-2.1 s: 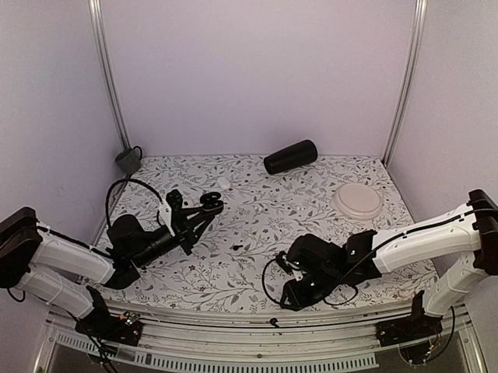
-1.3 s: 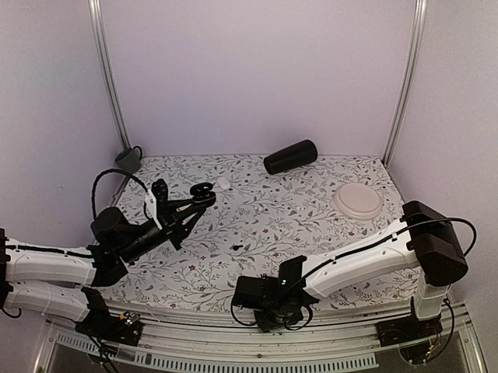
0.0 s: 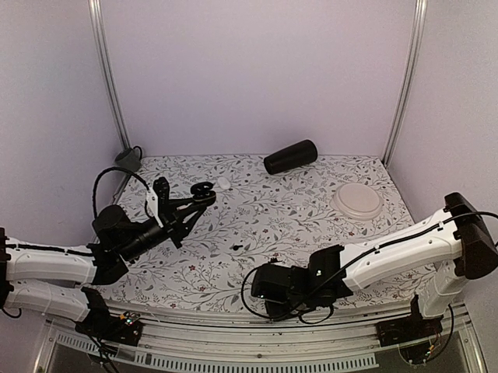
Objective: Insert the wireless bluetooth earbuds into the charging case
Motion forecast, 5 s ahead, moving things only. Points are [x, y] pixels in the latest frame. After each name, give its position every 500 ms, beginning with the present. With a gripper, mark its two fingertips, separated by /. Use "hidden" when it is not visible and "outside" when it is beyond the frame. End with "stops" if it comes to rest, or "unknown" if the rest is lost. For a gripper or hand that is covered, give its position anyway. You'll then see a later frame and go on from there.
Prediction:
black charging case: [203, 191] [213, 201] [221, 193] [225, 195] [228, 203] [229, 201] [229, 195] [231, 192] stops
robot's left gripper: [200, 200]/[204, 205] [209, 209]/[213, 213] [216, 205]/[220, 208] [222, 204]/[225, 207] [224, 211]/[227, 214] [225, 210]/[227, 213] [226, 204]/[228, 207] [228, 199]/[230, 202] stops
robot's right gripper: [273, 308]/[279, 307] [284, 253]/[289, 252] [284, 251]/[289, 250] [275, 244]/[289, 243] [275, 250]/[289, 248] [274, 258]/[291, 256] [262, 270]/[279, 269] [283, 258]/[293, 257] [280, 257]/[287, 255] stops

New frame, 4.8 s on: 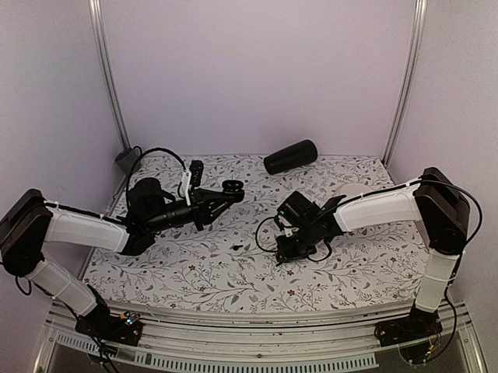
robot's right gripper: [277, 259]/[284, 258] [275, 260]/[282, 258] [275, 259]/[282, 258] [267, 262]/[277, 260] [271, 258]/[280, 256] [268, 261]/[276, 259] stops

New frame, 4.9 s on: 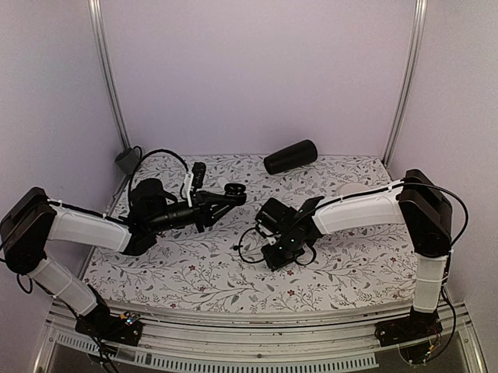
black earbud: [274, 267] hidden hidden [272, 263] [272, 263] hidden hidden hidden [261, 277] hidden hidden
robot's right gripper: [270, 265]/[275, 263] [274, 264]/[288, 262] [258, 268]/[271, 268] [256, 246]/[269, 247] [262, 253]/[277, 251] [256, 266]/[271, 262] [260, 270]/[274, 266] [261, 280]/[270, 275] [263, 279]/[271, 273] [260, 283]/[267, 275] [256, 281]/[263, 272]

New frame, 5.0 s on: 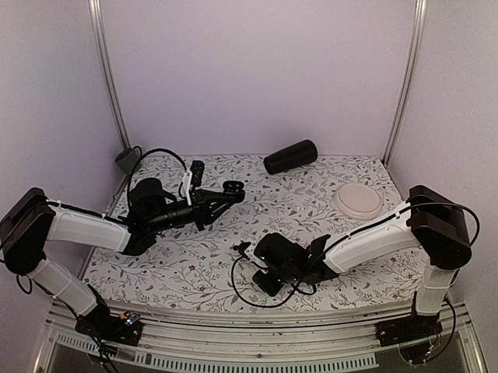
black charging case: [233, 190] [233, 189] [233, 188] [233, 188] [233, 188] [233, 188] [233, 189] [233, 190] [217, 190] [203, 184] [191, 177]
black earbud: hidden hidden [256, 279] hidden hidden [252, 280] [234, 270] [190, 256] [186, 255] stops
robot's left gripper: [230, 197]/[232, 200] [230, 197]/[232, 200] [230, 196]/[232, 199] [230, 196]/[232, 199] [230, 196]/[232, 199] [230, 196]/[232, 199] [230, 196]/[232, 199] [228, 197]/[231, 199] [211, 198]/[215, 200] [205, 192]/[209, 193] [189, 185]/[193, 186]
robot's right gripper: [256, 280]/[263, 272] [256, 282]/[262, 275] [256, 283]/[262, 277] [254, 282]/[260, 276] [254, 283]/[261, 276] [257, 284]/[263, 277] [258, 283]/[261, 279] [263, 277]/[267, 274] [250, 251]/[256, 248] [237, 244]/[244, 241] [234, 248]/[242, 246]

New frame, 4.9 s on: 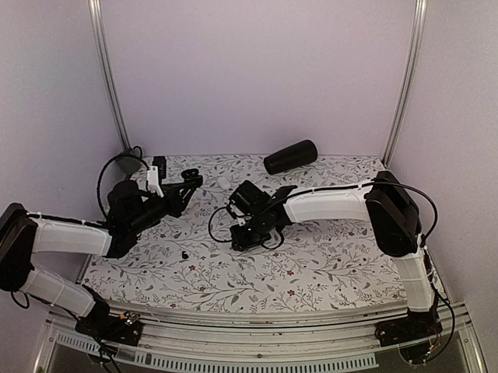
black charging case: [191, 177] [189, 179] [187, 179] [188, 180] [188, 180] [188, 180] [188, 181] [195, 184] [214, 189] [220, 192] [224, 193]
robot's left gripper: [190, 185]/[194, 185] [187, 188]/[191, 188] [186, 186]/[190, 187] [187, 187]/[190, 187] [187, 188]/[190, 188] [187, 188]/[190, 188] [187, 189]/[191, 189] [190, 190]/[194, 191] [212, 197]/[215, 200] [228, 208]/[232, 213] [218, 197]/[222, 201]
robot's right gripper: [233, 247]/[241, 245] [232, 249]/[242, 247] [229, 248]/[238, 247] [232, 247]/[239, 245] [231, 248]/[238, 246] [233, 250]/[239, 248] [234, 249]/[239, 248] [245, 252]/[248, 251] [261, 236]/[263, 236] [268, 231]/[269, 232] [276, 233]/[278, 234]

